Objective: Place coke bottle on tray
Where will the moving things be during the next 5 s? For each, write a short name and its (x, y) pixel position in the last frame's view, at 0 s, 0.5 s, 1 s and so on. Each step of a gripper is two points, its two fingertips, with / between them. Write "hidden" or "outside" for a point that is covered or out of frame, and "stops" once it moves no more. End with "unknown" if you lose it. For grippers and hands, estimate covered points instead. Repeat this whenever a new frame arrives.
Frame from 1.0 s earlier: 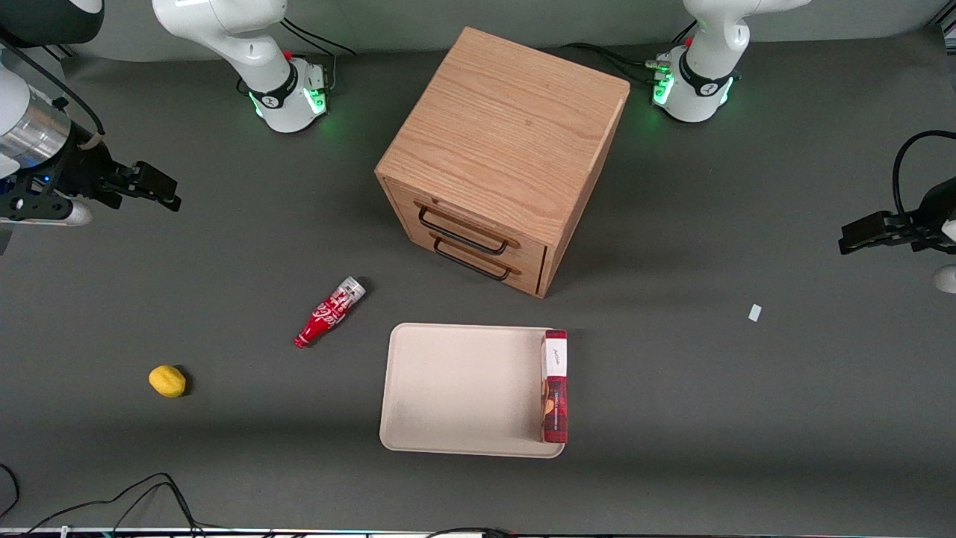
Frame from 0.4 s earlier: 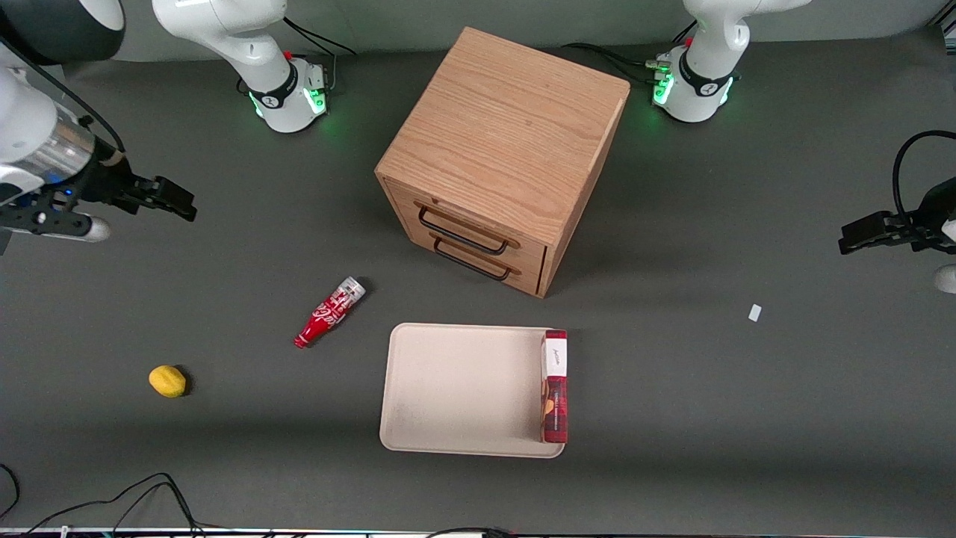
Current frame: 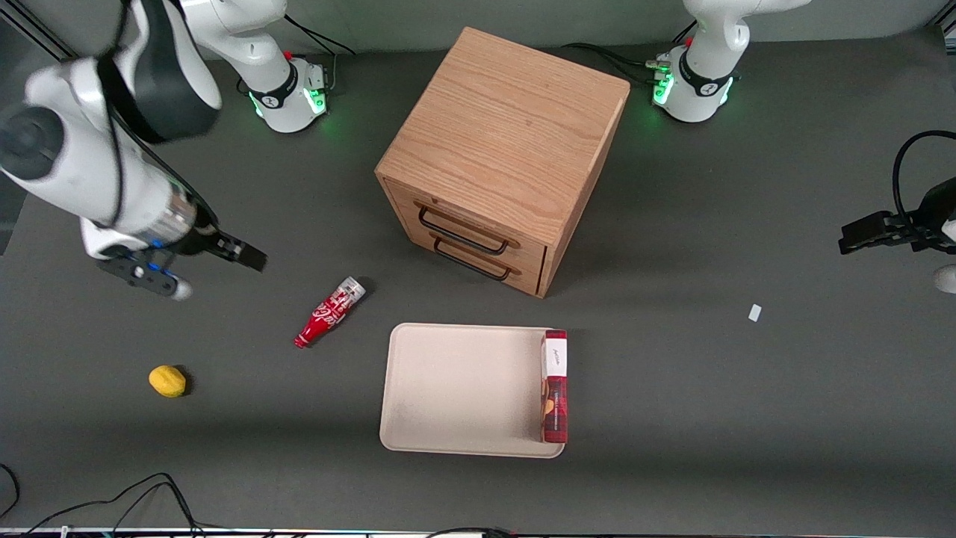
red coke bottle: (332, 311) (332, 311) (332, 311) (332, 311) (332, 311) (304, 306) (279, 303) (337, 343) (389, 379) (405, 389) (405, 393)
gripper: (217, 247)/(261, 265) (286, 283)/(316, 308) (310, 291)/(335, 317) (317, 300)/(340, 325) (326, 307)/(340, 322) (303, 303)/(319, 320) (268, 298)/(292, 312) (328, 342)/(357, 346) (381, 382)/(408, 380) (396, 389)/(420, 389) (397, 395)/(421, 394)

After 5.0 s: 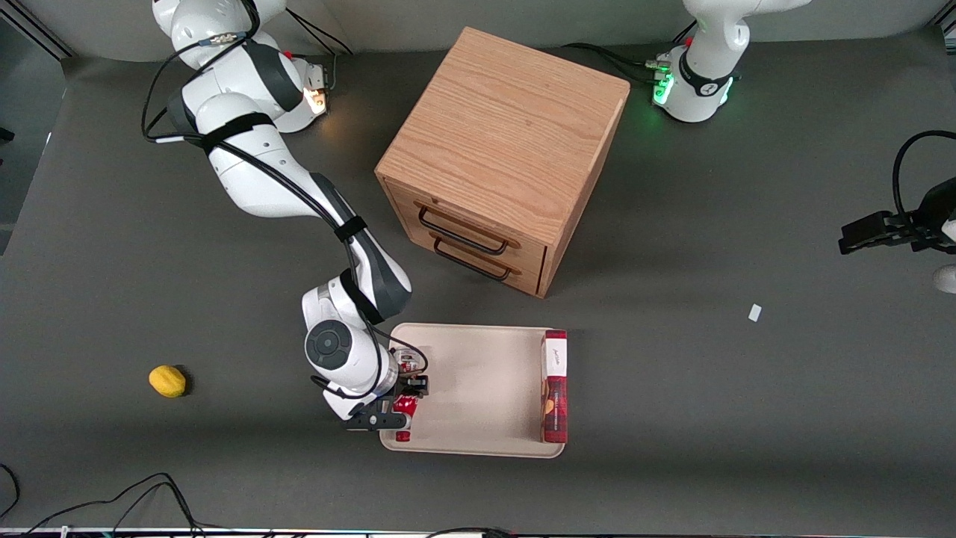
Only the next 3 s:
gripper: (397, 394)/(421, 394) (389, 393)/(428, 393) (388, 397)/(428, 397) (387, 402)/(428, 401) (317, 387)/(364, 388) (221, 307)/(271, 312) (149, 218)/(201, 220)

